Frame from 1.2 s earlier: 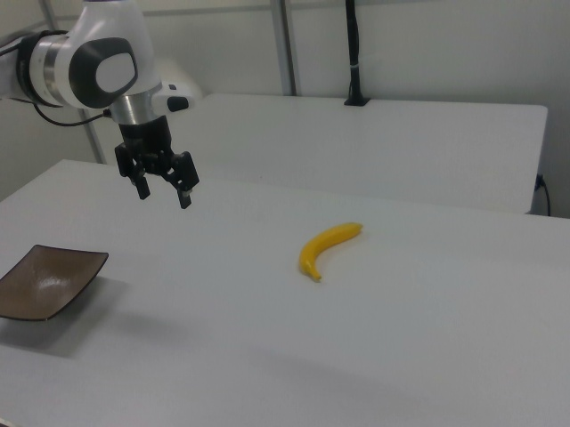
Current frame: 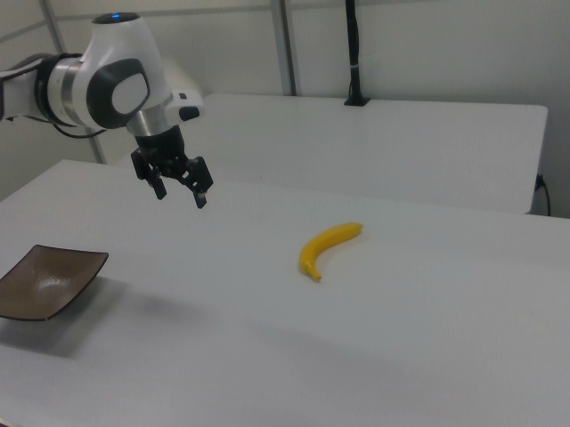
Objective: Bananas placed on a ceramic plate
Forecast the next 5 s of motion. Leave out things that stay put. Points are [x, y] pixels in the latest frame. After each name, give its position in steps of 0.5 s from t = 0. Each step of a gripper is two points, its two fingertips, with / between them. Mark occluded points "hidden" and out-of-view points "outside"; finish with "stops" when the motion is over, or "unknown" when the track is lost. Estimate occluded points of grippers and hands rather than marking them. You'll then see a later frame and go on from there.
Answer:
yellow banana: [324, 245] [324, 245] [324, 245] [324, 245] [324, 245] [324, 245] [325, 245] [326, 246] [320, 242] [291, 225] [260, 208]
gripper: [201, 205]/[165, 197] [231, 208]/[196, 199] [265, 206]/[231, 196] [283, 218]/[249, 207] [329, 247]/[296, 233] [352, 253]/[323, 237] [340, 245]/[312, 226] [334, 253]/[308, 235] [326, 251]/[317, 245] [324, 241]/[314, 235] [260, 213]/[249, 208]

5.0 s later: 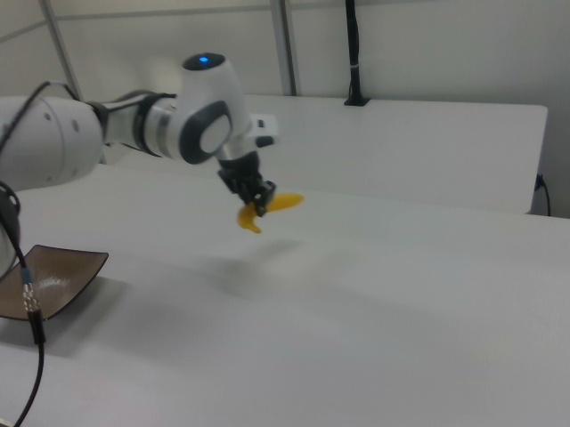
yellow banana: [264, 208] [194, 213] [131, 223] [94, 251] [56, 278] [40, 290] stops
gripper: [263, 214]/[252, 209] [189, 212]/[178, 208] [127, 225]/[115, 221] [70, 235]/[57, 231] [45, 245]/[13, 238] [60, 241]/[22, 234] [118, 240]/[78, 240] [178, 226]/[138, 220] [194, 228]/[153, 219] [197, 227]/[156, 221] unknown

